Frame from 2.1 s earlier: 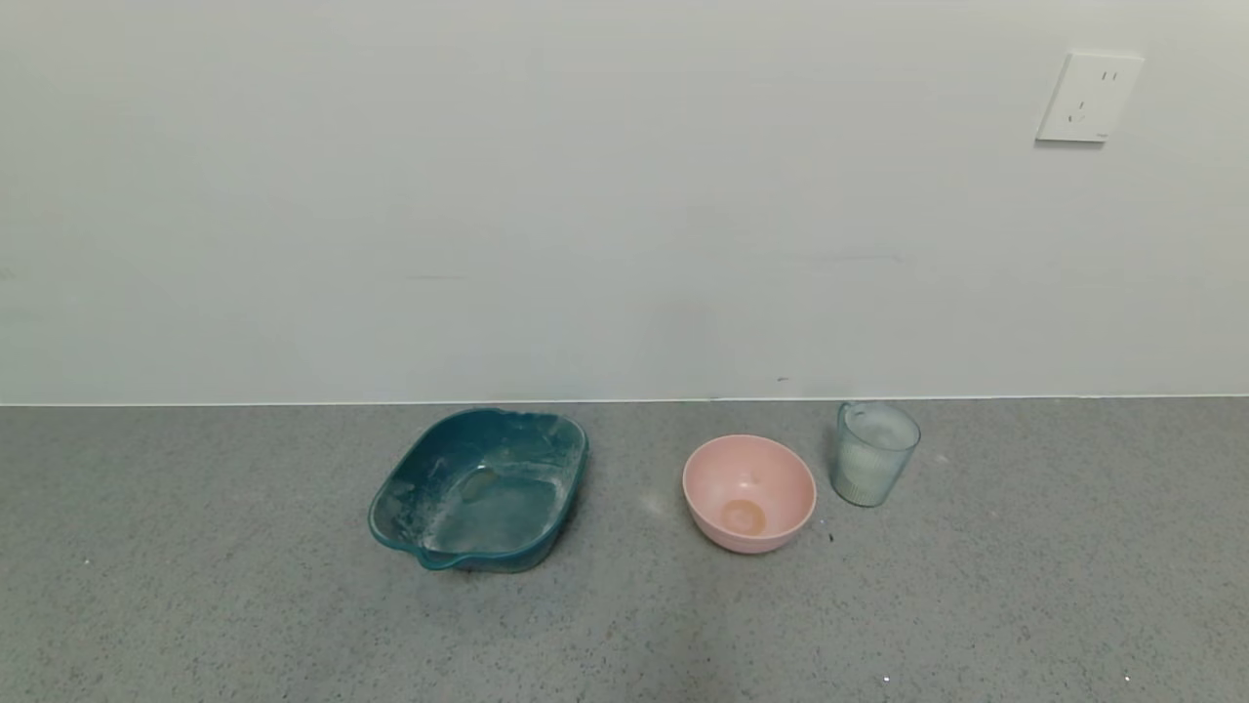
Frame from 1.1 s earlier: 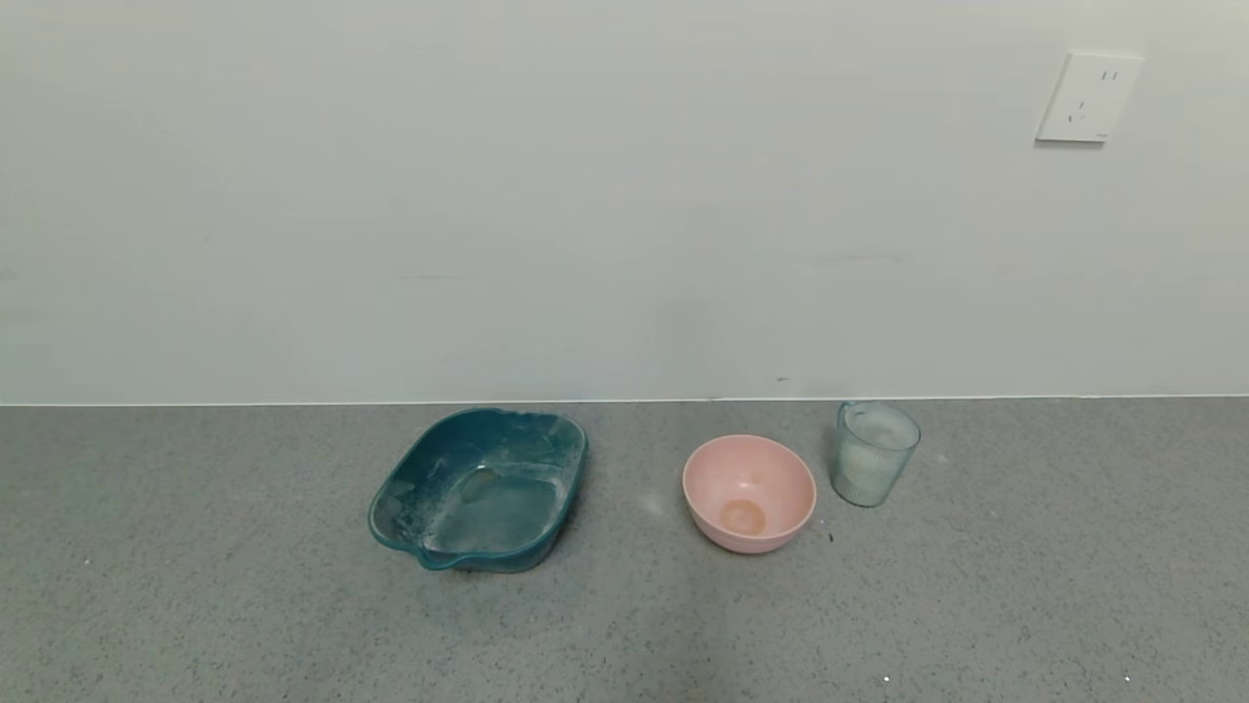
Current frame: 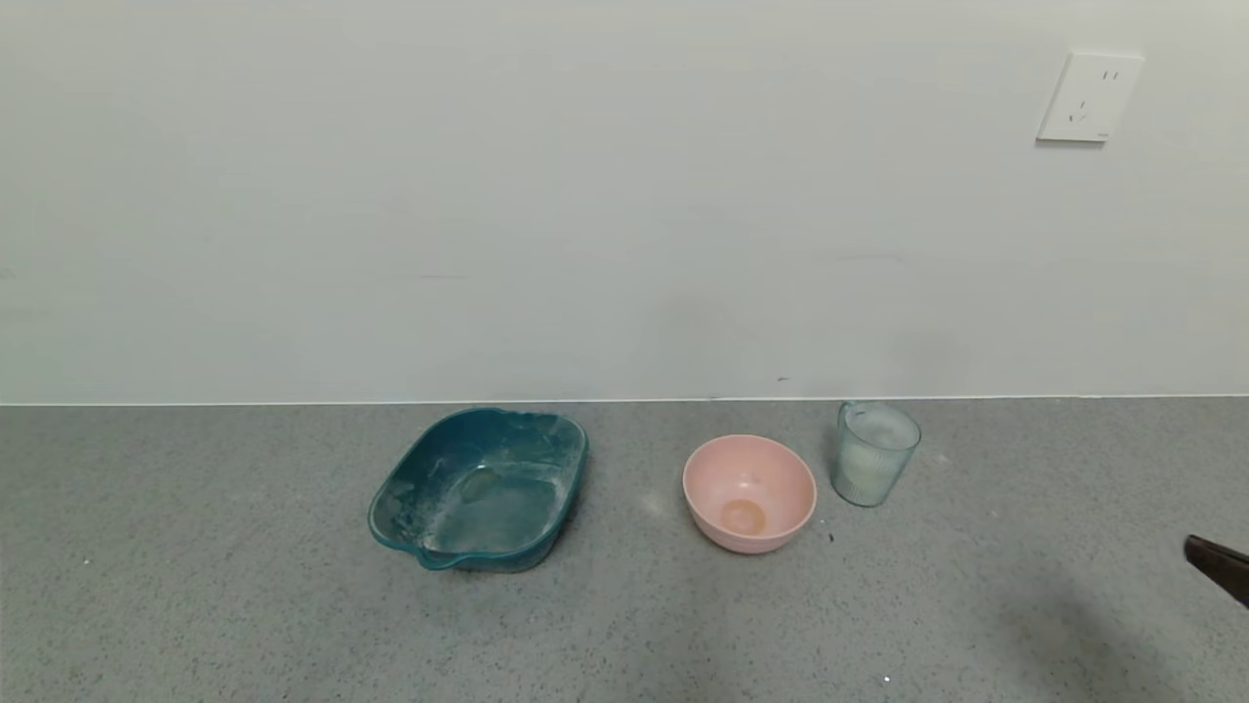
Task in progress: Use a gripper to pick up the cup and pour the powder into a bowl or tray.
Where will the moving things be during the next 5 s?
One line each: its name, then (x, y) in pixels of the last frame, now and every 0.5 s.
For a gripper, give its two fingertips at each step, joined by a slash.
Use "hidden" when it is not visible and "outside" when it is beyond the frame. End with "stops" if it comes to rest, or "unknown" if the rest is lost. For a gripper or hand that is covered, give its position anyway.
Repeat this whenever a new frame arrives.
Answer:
robot's right gripper: (1198, 547)/outside (1049, 544)/(1148, 534) (993, 569)/(1081, 562) (944, 568)/(1021, 558) (910, 529)/(982, 516) (884, 505)/(952, 493) (865, 494)/(930, 481) (856, 487)/(921, 472) (846, 481)/(909, 464) (838, 473)/(901, 456) (835, 467)/(897, 451)

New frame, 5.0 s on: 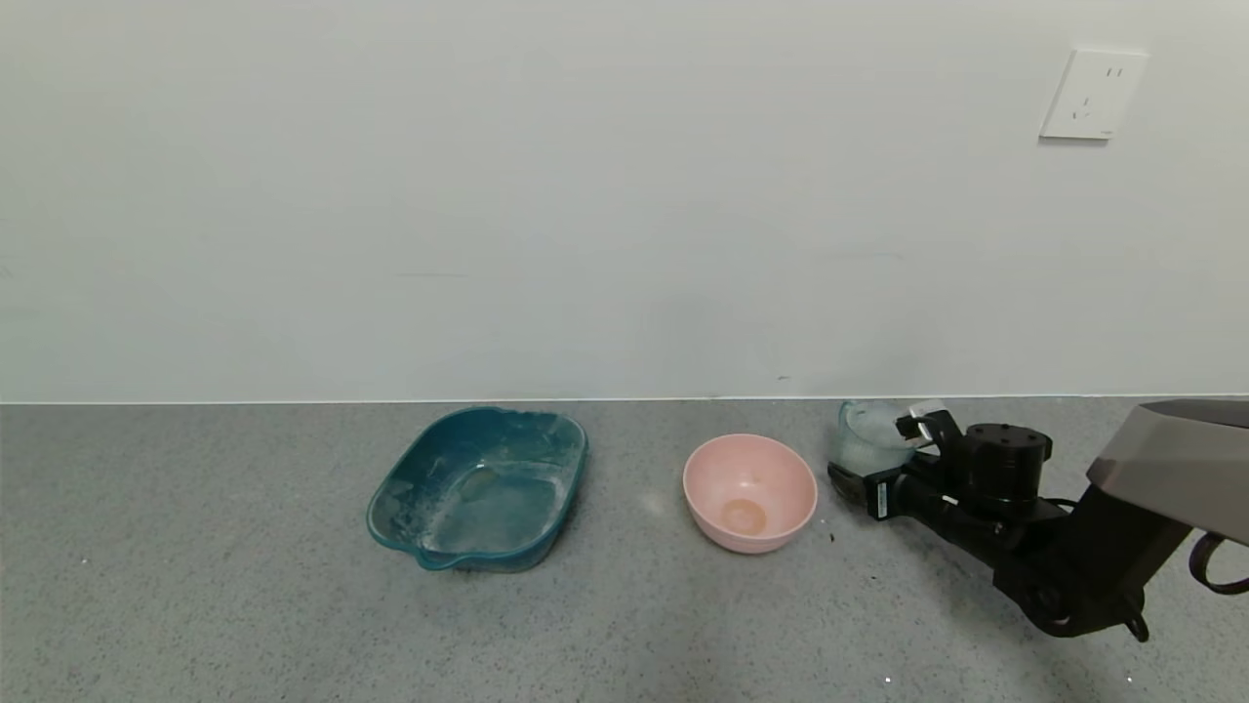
clear cup with white powder: (874, 453) (874, 453) (876, 448) (878, 442) (880, 435) (877, 402) (851, 387) (827, 385) (820, 383) (812, 393) (805, 404)
robot's right gripper: (835, 467)/(897, 451) (833, 464)/(894, 448) (839, 461)/(887, 449) (839, 460)/(887, 447) (843, 450)/(893, 435) (847, 428)/(896, 400) (830, 419)/(877, 380) (820, 417)/(862, 369) (825, 416)/(855, 360) (826, 419)/(845, 358) (825, 430)/(832, 367)

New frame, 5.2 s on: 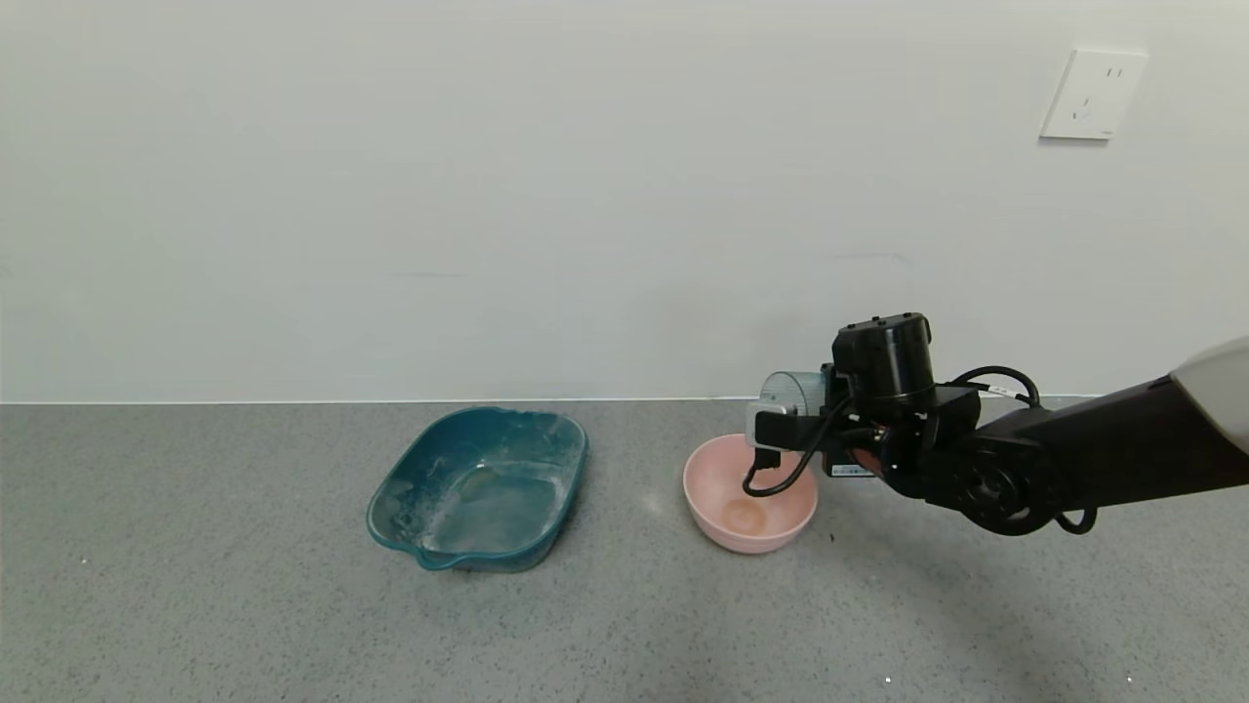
clear cup with white powder: (802, 408) (795, 419) (793, 423) (789, 426) (786, 428) (783, 430) (781, 431) stops
robot's right gripper: (826, 433)/(829, 370) (827, 441)/(819, 377) (828, 443)/(813, 381) (828, 439)/(806, 378) (829, 440)/(803, 380) (829, 440)/(800, 381) (825, 442)/(797, 383) stops

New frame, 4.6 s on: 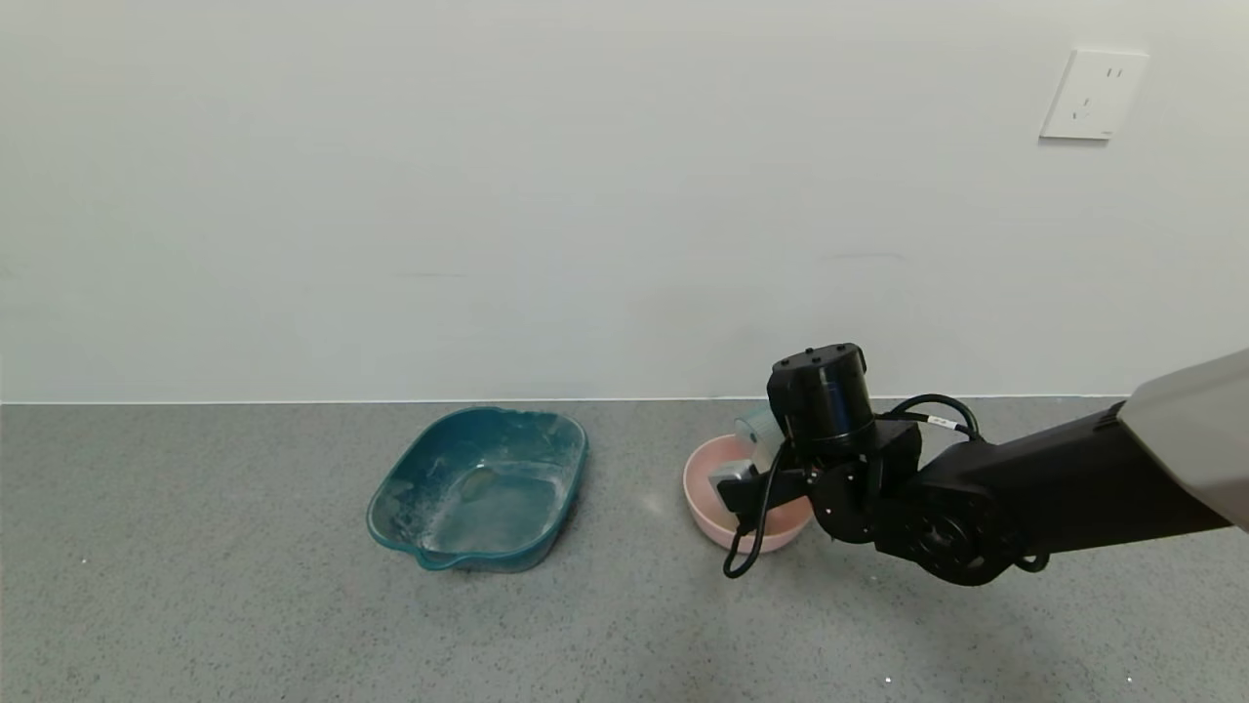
clear cup with white powder: (777, 435) (775, 437) (792, 435) (811, 432) (834, 428) (882, 420) (925, 398) (934, 403) (913, 425) (902, 447) (905, 453)
robot's right gripper: (820, 445)/(792, 386) (820, 446)/(790, 387) (824, 443)/(797, 384) (844, 457)/(834, 392) (855, 463)/(877, 399) (877, 452)/(932, 408) (888, 421)/(958, 408) (895, 414)/(963, 412) (881, 432)/(944, 433) (868, 453)/(927, 453) (869, 457)/(928, 458)

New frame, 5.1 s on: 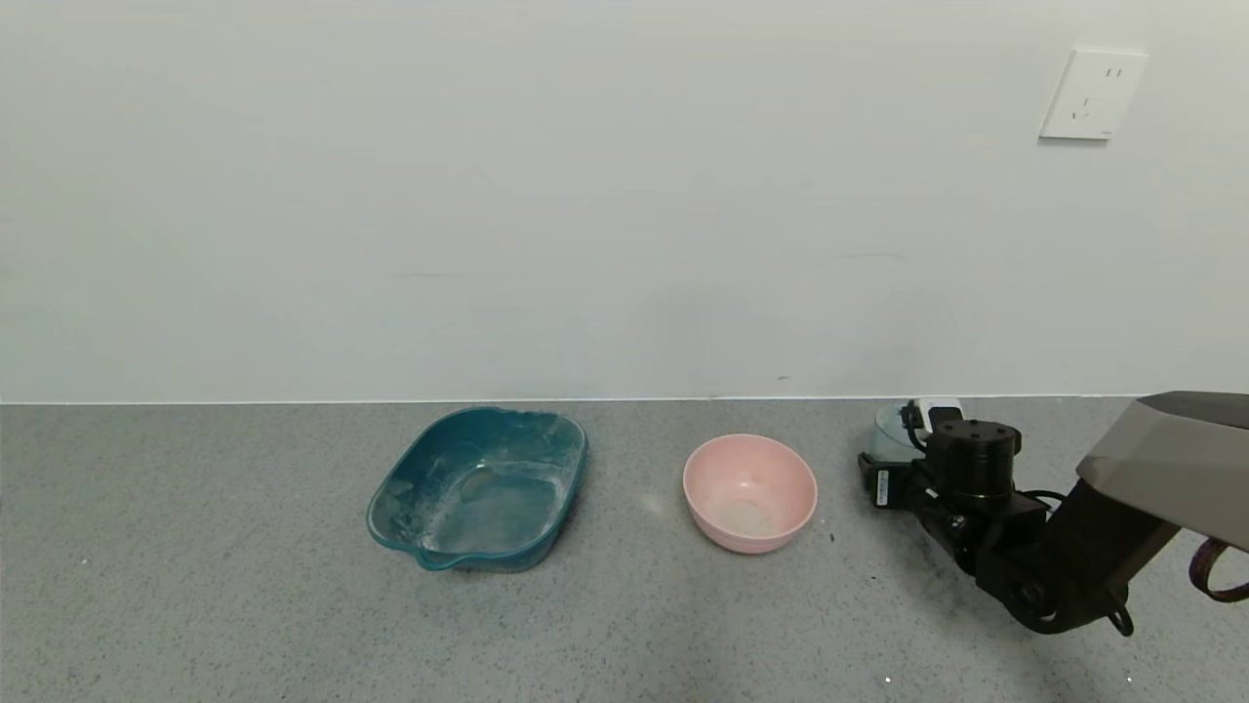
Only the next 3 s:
robot's right gripper: (869, 459)/(929, 459) (864, 464)/(934, 464) (873, 473)/(948, 471) (921, 485)/(1009, 480) (1053, 510)/(1164, 500) outside outside

